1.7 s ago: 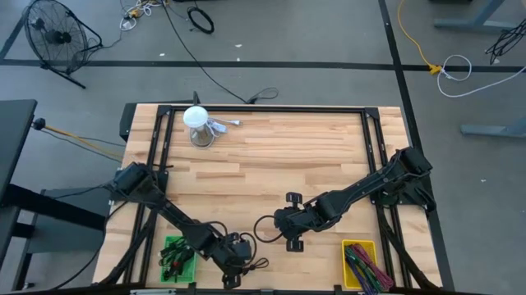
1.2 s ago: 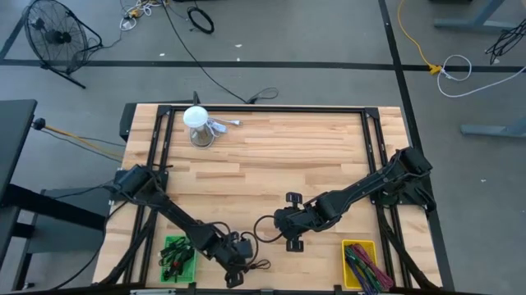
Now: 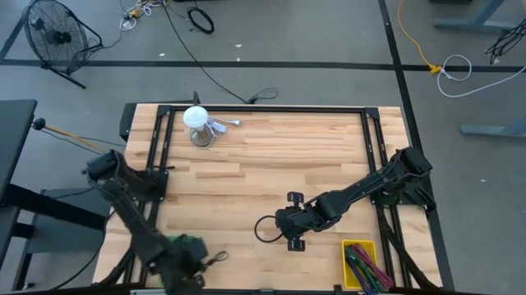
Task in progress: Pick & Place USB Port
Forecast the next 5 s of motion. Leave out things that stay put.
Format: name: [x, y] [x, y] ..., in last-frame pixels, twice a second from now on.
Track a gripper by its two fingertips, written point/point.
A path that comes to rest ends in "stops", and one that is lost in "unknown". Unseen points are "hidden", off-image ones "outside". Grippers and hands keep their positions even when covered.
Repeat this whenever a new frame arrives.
coiled black USB cable: [211, 261] [195, 254] [178, 247] stops
robot's left gripper: [202, 268]/[202, 268] [175, 264]/[175, 264] [171, 263]/[171, 263] [168, 264]/[171, 268] [169, 263]/[172, 268] [166, 267]/[170, 273] [169, 267]/[172, 274] [184, 254]/[185, 262] [198, 205]/[201, 214] [205, 166]/[208, 170] [220, 159]/[220, 160]
robot's right gripper: [283, 227]/[283, 220] [282, 225]/[282, 218] [282, 224]/[282, 218] [282, 224]/[282, 218] [282, 224]/[282, 218] [282, 224]/[282, 218] [281, 223]/[282, 216] [281, 223]/[281, 216] [262, 216]/[262, 209] [276, 176]/[277, 168] [308, 161]/[308, 154]

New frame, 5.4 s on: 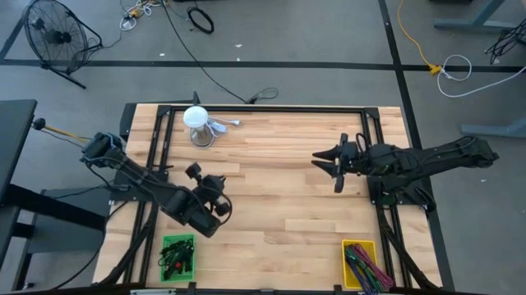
robot's left gripper: [224, 176]/[225, 177] [207, 158]/[208, 160] [191, 174]/[192, 176] [189, 183]/[189, 185] [188, 171]/[189, 172] [188, 169]/[188, 170] [190, 191]/[189, 193] [189, 201]/[188, 203] [186, 216]/[185, 217] [199, 198]/[198, 199] [205, 172]/[206, 172]
robot's right gripper: [311, 161]/[312, 155] [312, 179]/[311, 174] [312, 178]/[311, 172] [317, 194]/[314, 188] [327, 194]/[324, 187] [326, 190]/[323, 185] [324, 185]/[322, 179] [327, 183]/[325, 177] [338, 178]/[335, 172] [351, 174]/[348, 167] [358, 172]/[355, 165]

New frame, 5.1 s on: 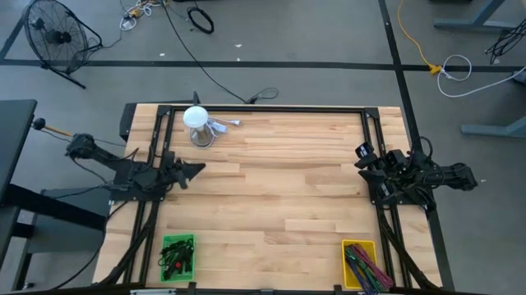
robot's left gripper: [205, 166]/[206, 166] [197, 139]/[197, 139] [195, 137]/[196, 137] [193, 134]/[194, 134] [192, 133]/[193, 133] [209, 174]/[209, 176] [211, 173]/[211, 174] [211, 174]/[211, 175] [211, 174]/[210, 175] [205, 167]/[205, 168] [206, 163]/[205, 164]
robot's right gripper: [358, 171]/[355, 165] [358, 172]/[354, 165] [357, 172]/[354, 165] [357, 172]/[354, 165] [340, 169]/[339, 162] [333, 166]/[333, 160] [330, 170]/[331, 164] stops

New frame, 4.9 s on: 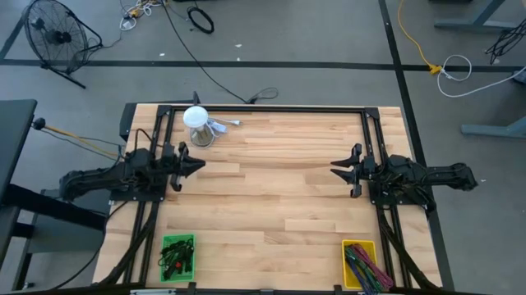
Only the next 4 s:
robot's left gripper: [205, 163]/[205, 165] [205, 171]/[205, 173] stops

